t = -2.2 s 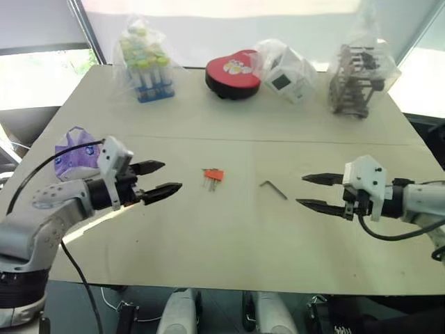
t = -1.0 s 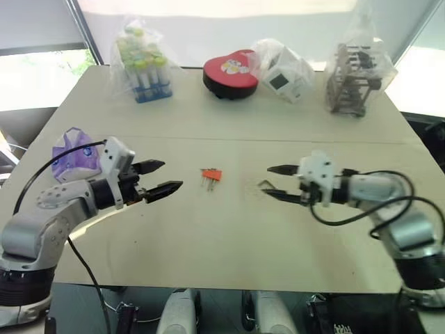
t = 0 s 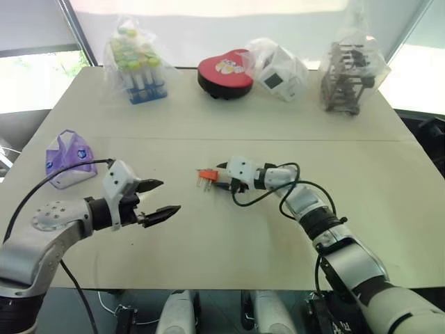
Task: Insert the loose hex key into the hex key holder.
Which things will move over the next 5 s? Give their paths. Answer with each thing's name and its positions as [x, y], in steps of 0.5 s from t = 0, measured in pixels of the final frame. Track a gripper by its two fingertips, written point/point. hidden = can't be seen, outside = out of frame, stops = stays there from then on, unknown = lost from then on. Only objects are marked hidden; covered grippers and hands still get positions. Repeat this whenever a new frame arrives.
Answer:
orange hex key holder with keys: [208, 177] [205, 177] [208, 163] [216, 144] [214, 146] [214, 149] [218, 151] [216, 152] [213, 153] [212, 155] [216, 155]
metal L-shaped hex key: hidden hidden hidden [268, 188] hidden hidden hidden [270, 188] [270, 188] [270, 186] [261, 148]
left gripper: [164, 182]/[181, 207] [162, 177]/[181, 200] [174, 155]/[193, 176] [196, 136]/[211, 153] [203, 138]/[216, 153] [211, 141]/[220, 151] [218, 145]/[224, 151] [214, 149]/[220, 153] [212, 151]/[218, 155] stops
right gripper: [216, 166]/[211, 183] [210, 169]/[208, 182] [215, 155]/[213, 167] [224, 133]/[223, 149] [222, 136]/[221, 152] [220, 138]/[220, 154] [223, 136]/[222, 159] [258, 145]/[251, 177] [269, 163]/[259, 186] [269, 175]/[260, 185] [259, 139]/[256, 141]

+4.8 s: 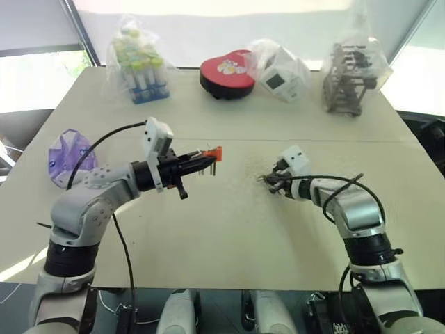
orange hex key holder with keys: [211, 157] [222, 153] [224, 148] [227, 141] [227, 139] [228, 138] [228, 139] [229, 138] [231, 136] [236, 137] [246, 166]
metal L-shaped hex key: [270, 183] [249, 95] [241, 96] [233, 99] [233, 102] [234, 105] [234, 106] [235, 109] [238, 110] [243, 118] [254, 149]
left gripper: [211, 155]/[217, 159] [220, 151]/[226, 155] [222, 146]/[228, 150] [225, 140]/[232, 144] [226, 137]/[232, 141] [227, 136]/[233, 140] [227, 137]/[233, 141] [228, 136]/[235, 139] [230, 134]/[237, 137] [234, 134]/[241, 138] [245, 163]/[251, 166]
right gripper: [266, 177]/[263, 179] [250, 81]/[246, 83] [242, 81]/[239, 83] [235, 84]/[232, 86] [235, 88]/[232, 90] [235, 90]/[232, 93] [236, 91]/[232, 93] [254, 99]/[243, 104] [277, 108]/[257, 116] [314, 121]/[289, 129] [327, 118]/[301, 127]

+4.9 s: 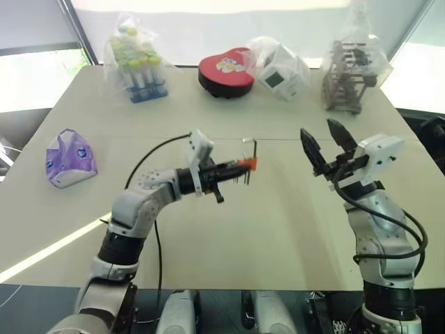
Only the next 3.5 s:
orange hex key holder with keys: [246, 167] [247, 161] [247, 159] [246, 157] [247, 153] [258, 167] [261, 190] [254, 199]
metal L-shaped hex key: [254, 149] [257, 148] [257, 145] [255, 143] [253, 146] [264, 166] [265, 190] [259, 198]
left gripper: [245, 164]/[251, 167] [244, 159]/[251, 164] [244, 158]/[251, 162] [243, 156]/[251, 160] [243, 151]/[251, 156] [255, 164]/[263, 168] [261, 186]/[267, 188] [245, 191]/[261, 197]
right gripper: [327, 118]/[301, 128] [326, 115]/[300, 125] [284, 122]/[262, 138] [264, 121]/[244, 138] [295, 130]/[276, 142] [311, 142]/[292, 150] [312, 149]/[293, 157] [311, 151]/[292, 159]

